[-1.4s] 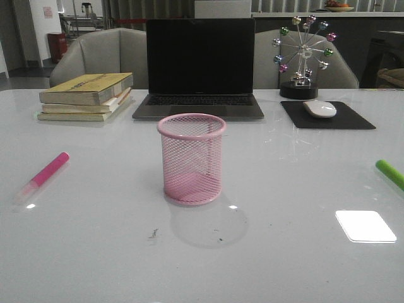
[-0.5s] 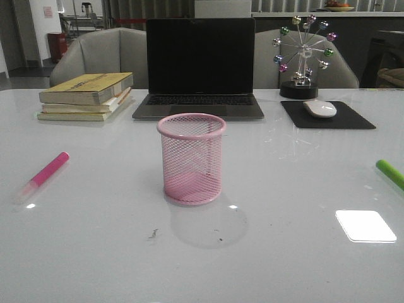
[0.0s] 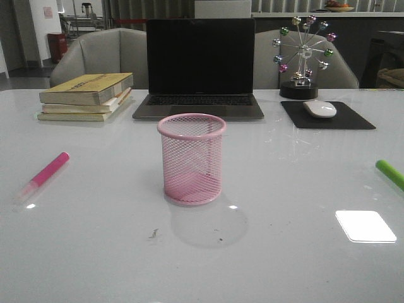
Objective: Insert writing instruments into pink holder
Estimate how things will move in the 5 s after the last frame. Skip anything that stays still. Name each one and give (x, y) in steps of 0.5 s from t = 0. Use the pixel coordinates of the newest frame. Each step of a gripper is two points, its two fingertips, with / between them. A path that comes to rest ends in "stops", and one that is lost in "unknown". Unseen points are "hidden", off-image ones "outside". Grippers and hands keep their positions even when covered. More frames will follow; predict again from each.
green marker pen: (400, 181) (400, 181) (400, 181) (400, 181) (400, 181) (400, 181) (401, 182) (387, 144) (296, 94) (238, 123) (190, 146)
robot's right gripper: outside outside outside outside (403, 161)/outside (379, 178)/outside (386, 179)/outside (375, 139)/(396, 140) (220, 0)/(241, 1) (168, 76)/(187, 75) (169, 44)/(202, 43)

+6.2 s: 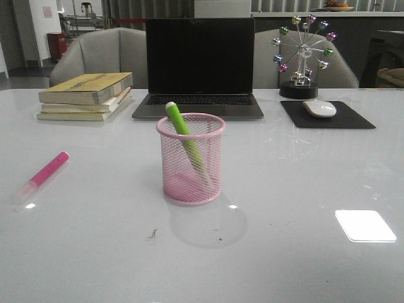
pink marker pen: (42, 177) (42, 177) (42, 177) (40, 177) (37, 175) (47, 127) (101, 59) (147, 20) (170, 73) (194, 127) (203, 147)
robot's left gripper: outside outside/(25, 123) (27, 152)/(53, 154) (49, 164)/(72, 165) (56, 164)/(69, 165) (58, 100)/(70, 100) outside outside (208, 59)/(222, 59) (204, 82)/(230, 84) (173, 28)/(201, 33)

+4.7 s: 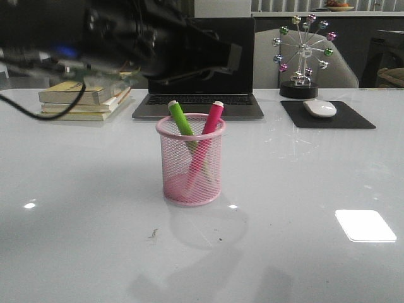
robot's left gripper: (205, 68)/(232, 70) (118, 5)/(145, 11) outside outside outside outside outside outside stops

